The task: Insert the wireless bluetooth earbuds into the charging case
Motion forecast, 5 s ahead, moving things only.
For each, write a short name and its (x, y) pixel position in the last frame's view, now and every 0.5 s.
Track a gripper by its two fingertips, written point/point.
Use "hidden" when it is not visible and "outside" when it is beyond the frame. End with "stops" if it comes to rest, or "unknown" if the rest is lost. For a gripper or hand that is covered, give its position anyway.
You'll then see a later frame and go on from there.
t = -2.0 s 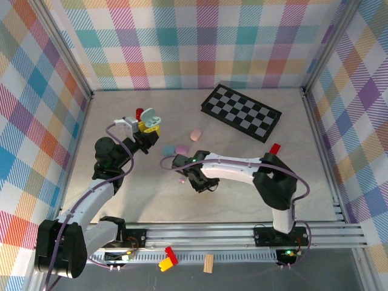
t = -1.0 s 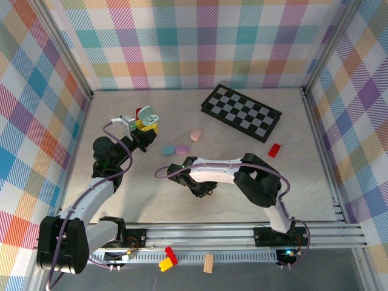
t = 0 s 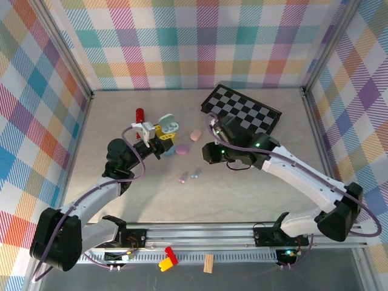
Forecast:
mint green charging case: (169, 124) (182, 129) (187, 131) (187, 132) (187, 132) (188, 132) (189, 134) (187, 133) (186, 128) (185, 128) (206, 138)
robot's left gripper: (170, 127)/(175, 133) (187, 133)/(191, 139) (190, 134)/(194, 141) (189, 134)/(194, 140) (189, 134)/(194, 140) (190, 133)/(194, 139) (190, 135)/(194, 142) (187, 133)/(192, 139) (188, 127)/(192, 133) (188, 127)/(192, 133) (179, 129)/(193, 148)
robot's right gripper: (204, 154)/(207, 153) (193, 133)/(195, 133) (185, 133)/(187, 133) (184, 133)/(186, 133) (184, 132)/(189, 132) (185, 131)/(192, 131) (183, 115)/(188, 115) (186, 125)/(191, 125) (186, 127)/(193, 131) (186, 128)/(188, 130) (213, 134)/(216, 136)

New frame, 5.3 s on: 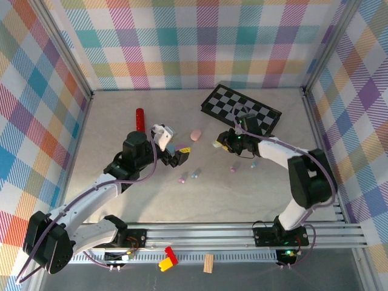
blue charging case: (168, 150) (168, 150) (168, 150) hidden hidden hidden hidden (210, 154) (218, 152) (219, 150) (216, 140)
robot's left gripper: (173, 131)/(188, 148) (172, 130)/(185, 149) (175, 134)/(183, 153) (163, 143)/(172, 158) (166, 148)/(172, 157) (167, 154)/(170, 160) (189, 146)/(191, 155) (208, 153)/(210, 163) (216, 151)/(217, 161) (216, 147)/(218, 167) (206, 135)/(214, 158)
robot's right gripper: (217, 141)/(220, 144) (216, 142)/(220, 146) (225, 139)/(234, 147) (232, 142)/(243, 150) (234, 143)/(244, 151) (234, 143)/(245, 150) (224, 146)/(233, 151) (218, 151)/(226, 156) (214, 156)/(220, 159) (216, 155)/(219, 156) (218, 143)/(219, 145)

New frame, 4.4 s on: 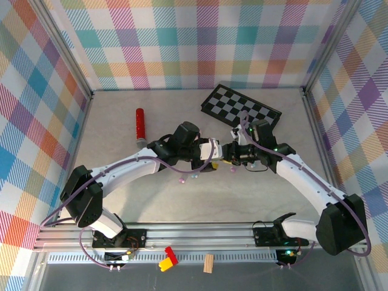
blue charging case: (220, 152) (217, 142) (215, 135) (216, 134) (216, 134) (216, 137) (213, 142) (212, 144) (211, 143) stops
robot's left gripper: (216, 150)/(217, 165) (207, 139)/(214, 162) (209, 124)/(217, 146) (216, 126)/(219, 144) (218, 131)/(219, 144) (218, 133)/(219, 143) (215, 140)/(215, 149) (212, 145)/(212, 154) stops
robot's right gripper: (216, 156)/(218, 157) (218, 146)/(219, 148) (220, 136)/(219, 139) (220, 135)/(220, 138) (220, 135)/(220, 139) (221, 135)/(220, 142) (227, 139)/(236, 135) (214, 152)/(226, 138) (215, 144)/(230, 131) (218, 133)/(230, 124) (214, 138)/(222, 128)

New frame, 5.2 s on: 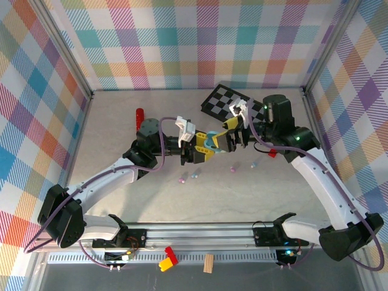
blue charging case: (213, 141) (213, 136) (198, 129) (195, 126) (195, 126) (194, 126) (194, 127) stops
blue earbud: (253, 165) (253, 165) (253, 165) (253, 165) (253, 165) (252, 165) (250, 165) (248, 165) (246, 165) stops
robot's left gripper: (214, 143)/(214, 152) (212, 138)/(213, 147) (198, 131)/(200, 138) (195, 127)/(196, 135) (194, 126)/(196, 135) (195, 127)/(196, 135) (194, 128)/(195, 136) stops
robot's right gripper: (213, 138)/(223, 126) (217, 140)/(227, 125) (234, 138)/(247, 134) (255, 152)/(264, 160) (250, 156)/(258, 164) (248, 156)/(255, 163) (248, 158)/(253, 164) (246, 159)/(252, 165) (244, 160)/(249, 164) (243, 161)/(247, 165) (243, 161)/(246, 164)

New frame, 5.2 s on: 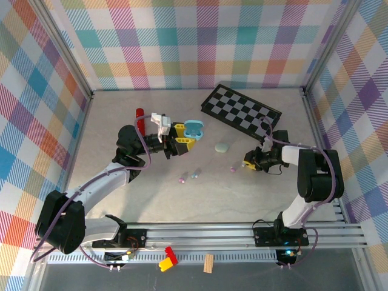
robot's right gripper: (243, 161)/(246, 164) (241, 160)/(244, 162) (239, 161)/(243, 164) (237, 161)/(241, 164) (236, 164)/(239, 165) (237, 158)/(240, 159) (233, 143)/(236, 144) (214, 133)/(217, 133) (201, 132)/(204, 132) (199, 132)/(202, 132) (198, 132)/(202, 131)

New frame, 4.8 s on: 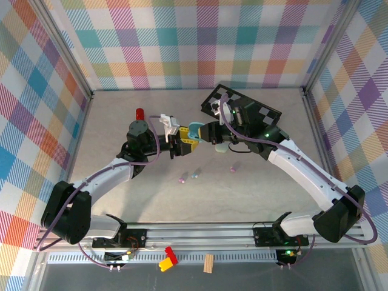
blue charging case: (196, 132) (196, 131) (194, 129) (186, 122) (179, 122) (179, 124) (179, 126) (179, 127) (179, 126) (179, 126) (184, 126)
blue earbud: hidden hidden (195, 134) (189, 127) (183, 126) (182, 129) (183, 130) (183, 132) (183, 131) (183, 130) (187, 131)
robot's left gripper: (196, 135)/(198, 142) (196, 134)/(197, 141) (193, 132)/(196, 139) (185, 124)/(189, 131) (179, 124)/(182, 132) (179, 126)/(182, 134) (179, 127)/(183, 135) (179, 129)/(183, 136) (179, 129)/(183, 136) (178, 128)/(183, 135) (175, 124)/(181, 130)
robot's right gripper: (199, 132)/(202, 131) (197, 132)/(202, 130) (205, 139)/(214, 135) (205, 157)/(216, 155) (187, 167)/(196, 164) (184, 171)/(192, 168) (186, 176)/(193, 173) (188, 179)/(193, 177) (191, 179)/(194, 177) (194, 174)/(197, 173) (206, 147)/(209, 146)

